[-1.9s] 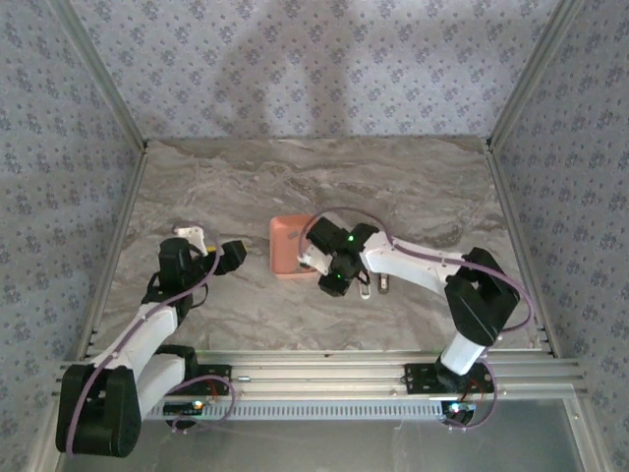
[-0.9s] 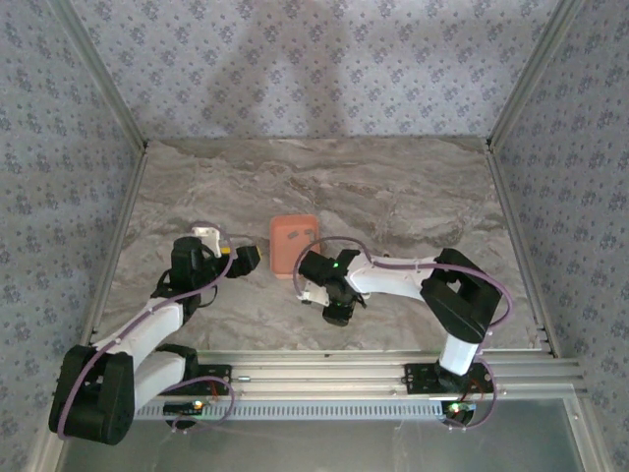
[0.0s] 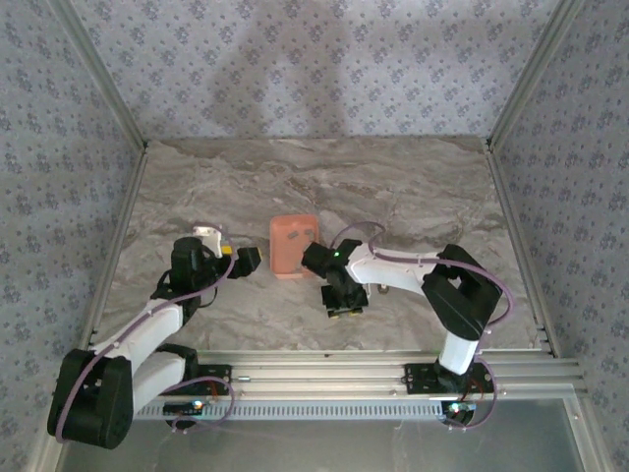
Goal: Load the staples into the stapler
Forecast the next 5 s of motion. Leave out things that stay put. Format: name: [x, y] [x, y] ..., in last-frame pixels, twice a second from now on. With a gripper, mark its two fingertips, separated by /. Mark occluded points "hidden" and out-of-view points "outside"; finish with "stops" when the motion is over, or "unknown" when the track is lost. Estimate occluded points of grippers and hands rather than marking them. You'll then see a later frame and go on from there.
robot's left gripper: [233, 249]/[258, 249] [233, 249]/[258, 249] [233, 249]/[258, 250] [233, 250]/[258, 251] [233, 250]/[259, 251] [237, 249]/[262, 251] [263, 244]/[288, 250] [274, 242]/[299, 249] stops
robot's right gripper: [338, 314]/[349, 313] [337, 312]/[347, 311] [334, 310]/[343, 309] [336, 310]/[345, 309] [338, 309]/[344, 309] [342, 305]/[347, 304] [363, 281]/[368, 281] [382, 277]/[386, 277] stops

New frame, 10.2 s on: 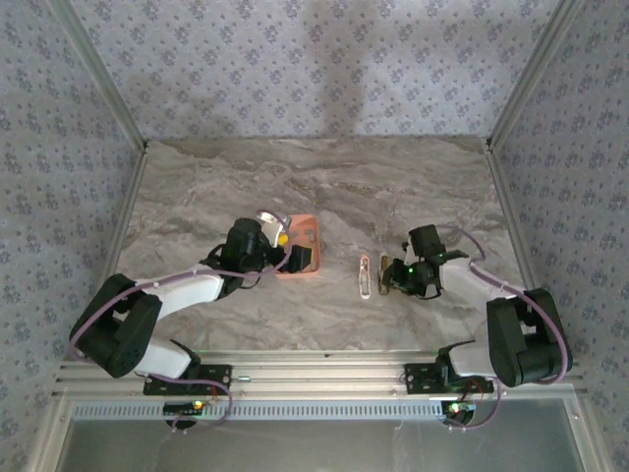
robot's left gripper: [289, 239]/[312, 250] [289, 238]/[312, 249] [288, 236]/[311, 247] [288, 236]/[311, 247] [294, 231]/[316, 243] [321, 226]/[340, 236] [359, 238]/[372, 246] [370, 257]/[380, 265] [373, 265]/[381, 274] [372, 275]/[379, 284] [366, 280]/[373, 290]
robot's right gripper: [385, 283]/[390, 285] [386, 285]/[394, 288] [385, 282]/[392, 285] [386, 287]/[393, 289] [388, 271]/[397, 274] [392, 274]/[401, 278] [392, 279]/[402, 283] stops

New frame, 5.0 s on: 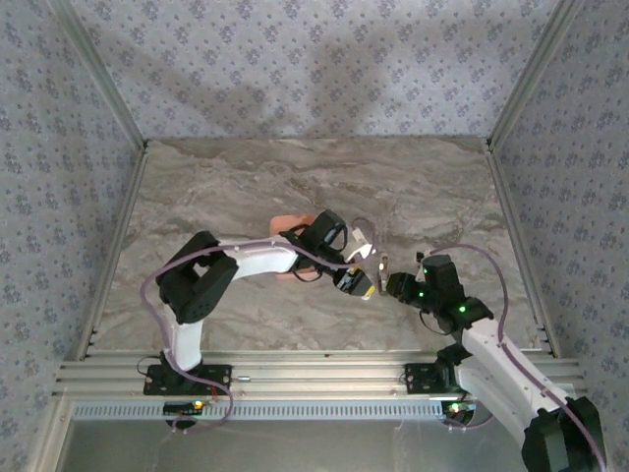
robot's left gripper: [366, 280]/[373, 290] [344, 264]/[355, 275] [339, 263]/[351, 274] [339, 263]/[351, 274] [339, 263]/[351, 274] [339, 263]/[351, 274] [339, 263]/[351, 274] [343, 257]/[354, 269] [356, 249]/[368, 260] [379, 244]/[389, 252] [385, 249]/[394, 256]
robot's right gripper: [389, 282]/[399, 285] [372, 281]/[381, 283] [367, 282]/[375, 284] [369, 286]/[375, 288] [368, 288]/[373, 289] [368, 290]/[372, 291] [370, 290]/[377, 292] [372, 284]/[380, 286] [379, 279]/[386, 282] [390, 289]/[397, 293] [387, 292]/[393, 296]

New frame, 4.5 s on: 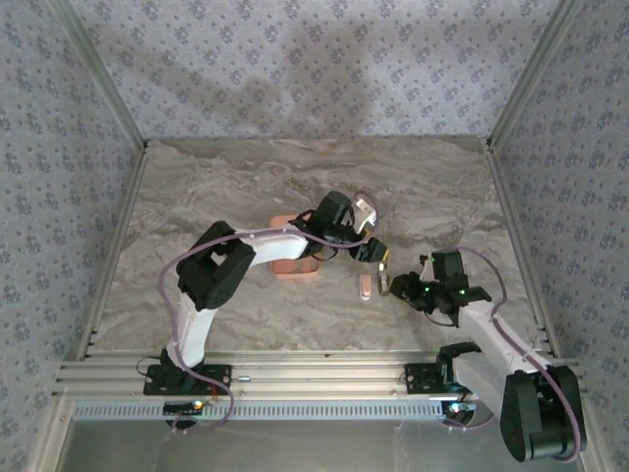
robot's left gripper: [378, 244]/[388, 252] [385, 248]/[394, 255] [391, 255]/[398, 262] [394, 264]/[400, 271] [391, 272]/[397, 280] [376, 264]/[384, 272] [375, 261]/[382, 270] [374, 262]/[381, 270] [373, 262]/[381, 271] [373, 263]/[381, 271] [367, 258]/[376, 267]

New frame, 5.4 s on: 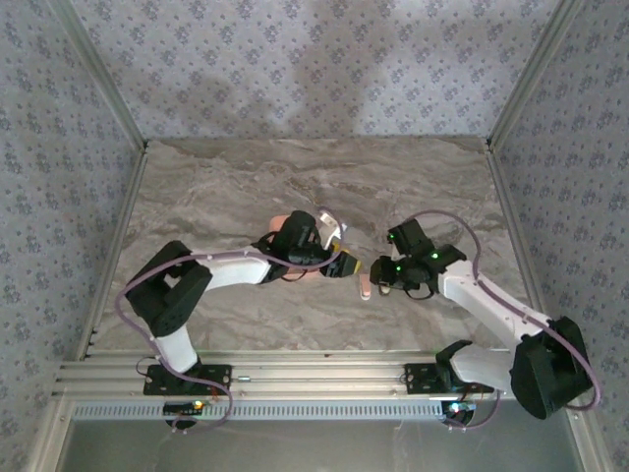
pink stapler: [366, 286] [366, 286] [366, 286] [353, 267] [341, 256] stops
beige stapler: [384, 283] [384, 283] [384, 283] [384, 283] [384, 283] [384, 283] [384, 283] [384, 283] [384, 283] [367, 255] [358, 249]
robot's left gripper: [348, 254]/[359, 263] [313, 250]/[329, 259] [301, 251]/[318, 259] [289, 251]/[307, 259] [271, 249]/[291, 256] [270, 251]/[290, 257] [281, 251]/[300, 258] [285, 249]/[304, 255] [285, 249]/[303, 255] [277, 247]/[296, 253] [264, 247]/[285, 253]
robot's right gripper: [375, 277]/[386, 279] [361, 286]/[375, 285] [363, 290]/[372, 289] [354, 271]/[361, 270] [341, 258]/[347, 257] [340, 258]/[351, 256] [379, 278]/[394, 277] [382, 286]/[396, 286] [383, 286]/[390, 286] [368, 260]/[374, 259] [357, 253]/[364, 252]

